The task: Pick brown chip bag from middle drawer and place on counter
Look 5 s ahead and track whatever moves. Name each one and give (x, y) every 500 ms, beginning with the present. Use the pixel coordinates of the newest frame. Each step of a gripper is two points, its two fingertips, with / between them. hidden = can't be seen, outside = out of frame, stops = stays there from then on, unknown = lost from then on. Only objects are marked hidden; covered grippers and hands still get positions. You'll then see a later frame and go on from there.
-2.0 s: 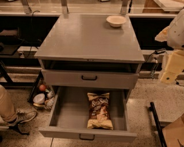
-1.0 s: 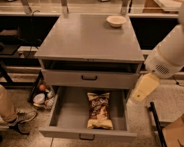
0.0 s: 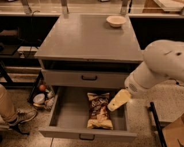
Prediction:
brown chip bag: (99, 111) (99, 111) (99, 111) (99, 111) (99, 111) (99, 111) (99, 111) (99, 111) (101, 111) (108, 110) (118, 108)
robot gripper with yellow fingers: (109, 109)/(133, 94) (103, 108)/(125, 99) (99, 108)/(121, 102) (95, 108)/(119, 104) (91, 109)/(116, 107) (88, 109)/(113, 108) (88, 109)/(111, 109) (91, 110)/(108, 111) (97, 111)/(108, 111) (105, 109)/(115, 110) (116, 107)/(125, 107)

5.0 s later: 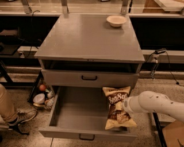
brown chip bag: (118, 108) (122, 106) (125, 103) (128, 92) (133, 79) (141, 74) (142, 71) (135, 43) (125, 28) (114, 21) (104, 23)
robot gripper with yellow fingers: (116, 107)/(125, 107) (119, 105)/(128, 105) (122, 103)/(131, 103) (125, 94)/(134, 92) (130, 83)/(140, 80) (137, 80)/(148, 76) (138, 78)/(149, 73) (131, 50)/(141, 46) (122, 35)/(132, 31) (112, 26)/(121, 23) (101, 25)/(110, 23)

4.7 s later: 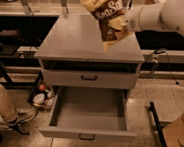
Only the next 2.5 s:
brown chip bag: (111, 18) (100, 25) (89, 31) (82, 35) stops
robot gripper with yellow fingers: (109, 23)/(118, 21) (97, 27)/(106, 24) (85, 31)/(94, 28) (81, 29)/(90, 26) (94, 18)/(101, 15) (107, 7)/(113, 4)

